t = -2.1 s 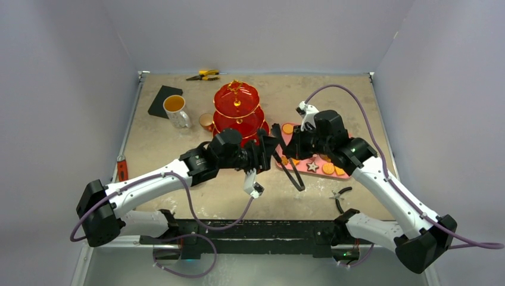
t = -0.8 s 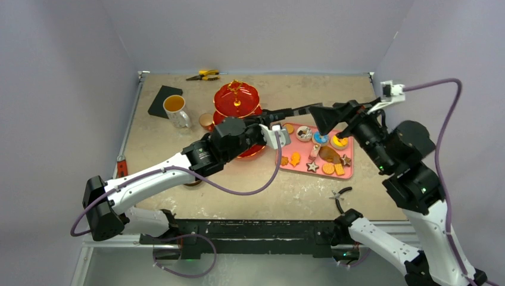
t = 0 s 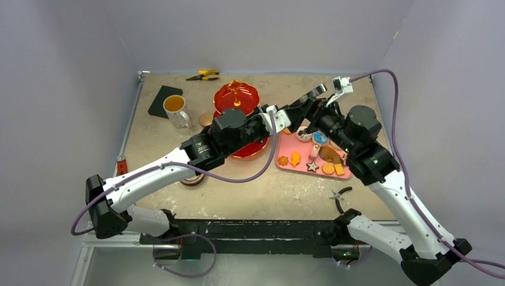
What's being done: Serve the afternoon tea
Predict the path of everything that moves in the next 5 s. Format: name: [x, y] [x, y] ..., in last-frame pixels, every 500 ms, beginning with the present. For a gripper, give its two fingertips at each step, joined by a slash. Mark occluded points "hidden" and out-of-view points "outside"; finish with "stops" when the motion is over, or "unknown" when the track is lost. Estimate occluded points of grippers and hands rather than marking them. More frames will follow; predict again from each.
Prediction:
black-tipped metal tongs: [296, 103] [298, 107] [299, 108] [303, 116] [307, 121] [312, 125] [310, 127] [307, 127] [305, 127] [304, 126] [306, 121]
robot's left gripper: [276, 113]/[279, 119] [276, 115]/[280, 121] [276, 114]/[279, 121] [273, 104]/[284, 127] [266, 99]/[280, 125] [257, 86]/[274, 110] [251, 80]/[270, 103] [249, 79]/[268, 101] [248, 79]/[268, 101] [247, 78]/[267, 100] [229, 66]/[251, 85]
robot's right gripper: [278, 110]/[297, 106] [275, 108]/[290, 105] [277, 110]/[288, 108] [286, 111]/[291, 110] [298, 116]/[304, 115] [308, 122]/[318, 123] [308, 120]/[320, 122] [306, 118]/[318, 121] [306, 118]/[318, 121] [303, 118]/[314, 121] [307, 113]/[316, 115]

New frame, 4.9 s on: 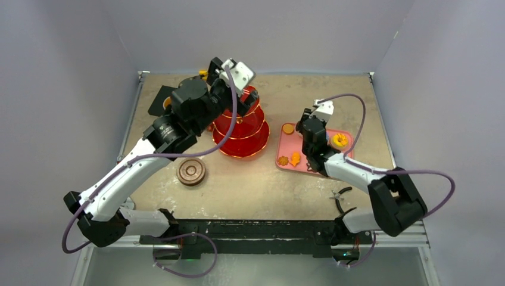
black-tipped metal tongs: [305, 123] [290, 124] [277, 127] [272, 128] [269, 129] [269, 130] [270, 130] [282, 126] [305, 130] [317, 138] [319, 142]
white chocolate-drizzled donut: hidden [281, 128] [266, 133] [261, 136] [258, 138] stops
robot's left gripper: [234, 70]/[256, 89] [208, 60]/[232, 74] stops
robot's right gripper: [306, 115]/[315, 117] [290, 114]/[299, 115] [269, 121]/[277, 120] [262, 123]/[270, 122] [261, 122]/[272, 121] [261, 123]/[274, 122] [263, 122]/[271, 121] [267, 119]/[276, 118] [308, 119]/[315, 121] [321, 132]/[327, 134] [326, 133]/[336, 138]

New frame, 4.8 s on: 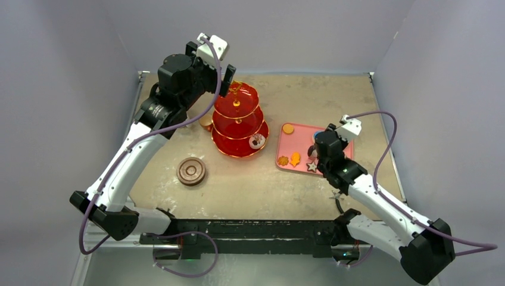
black-tipped metal tongs: [319, 142] [318, 143] [318, 143] [317, 143] [315, 139] [313, 140] [302, 125] [277, 105] [267, 105] [264, 107] [264, 108]
pink cake slice: [315, 152] [314, 153] [312, 154] [311, 154] [308, 151] hidden [293, 136] [265, 115] [255, 116] [254, 123] [253, 125]
robot's right gripper: [326, 133]/[333, 137] [325, 128]/[334, 133] [324, 129]/[333, 133] [322, 130]/[331, 134] [319, 128]/[328, 132] [319, 133]/[321, 134] [314, 100]/[316, 101] [279, 91]/[281, 92] [266, 91]/[268, 92] [262, 92]/[269, 93] [268, 91]/[272, 92]

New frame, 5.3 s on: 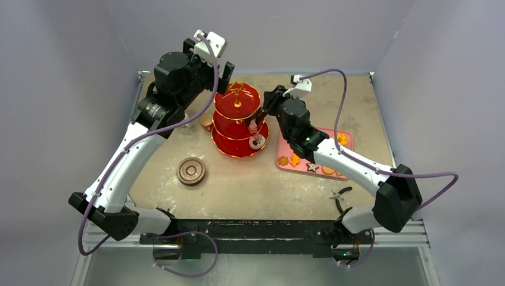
black-tipped metal tongs: [264, 109] [267, 112] [270, 116] [273, 116] [275, 117] [273, 120] [268, 122] [266, 124] [264, 125] stops
robot's right gripper: [265, 92]/[272, 93] [267, 94]/[273, 95] [269, 101]/[276, 102] [271, 104]/[276, 104] [272, 103]/[277, 102] [268, 104]/[274, 102] [265, 110]/[272, 108] [263, 117]/[269, 115] [260, 122]/[265, 120] stops

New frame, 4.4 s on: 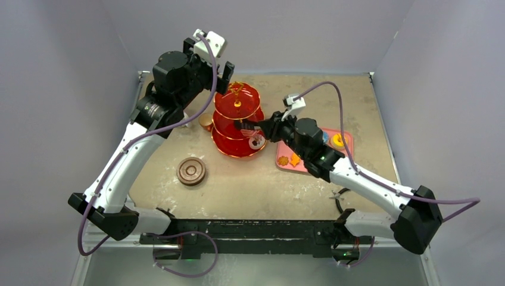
black-tipped metal tongs: [261, 125] [260, 126] [260, 126] [252, 148] [241, 166] [234, 176] [233, 177] [233, 178] [235, 180] [236, 183] [237, 184]
robot's left gripper: [208, 56]/[232, 70] [209, 56]/[232, 70] [211, 61]/[233, 77] [212, 61]/[234, 77] [212, 62]/[235, 78] [212, 62]/[234, 78] [214, 65]/[234, 85] [219, 70]/[237, 92] [224, 90]/[237, 115] [227, 112]/[234, 138] [228, 117]/[233, 142]
robot's right gripper: [259, 122]/[264, 120] [263, 125]/[267, 123] [262, 126]/[267, 123] [260, 128]/[267, 124] [257, 134]/[263, 129] [241, 170]/[248, 163] [239, 177]/[244, 172] [239, 181]/[242, 178] [241, 175]/[241, 175] [244, 185]/[246, 183] [235, 183]/[238, 179]

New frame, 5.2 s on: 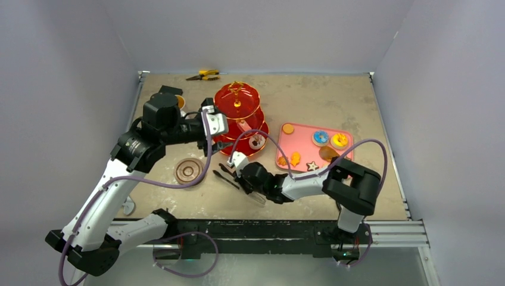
black-tipped metal tongs: [238, 185] [250, 160] [257, 144] [255, 141] [253, 136] [253, 126] [261, 114] [269, 110] [276, 109] [284, 99] [288, 96]
robot's left gripper: [228, 117]/[234, 142] [232, 113]/[234, 141] [233, 121]/[232, 145] [242, 135]/[240, 147] [244, 139]/[241, 150] [243, 133]/[241, 144] [249, 130]/[247, 141] [252, 131]/[250, 142] stops
robot's right gripper: [238, 180]/[238, 180] [251, 148]/[251, 148] [257, 139]/[257, 139] [251, 135]/[251, 135] [248, 133]/[248, 133] [249, 121]/[249, 121] [262, 102]/[262, 102] [269, 104]/[269, 104] [277, 99]/[277, 99] [283, 95]/[283, 95] [289, 92]/[289, 92]

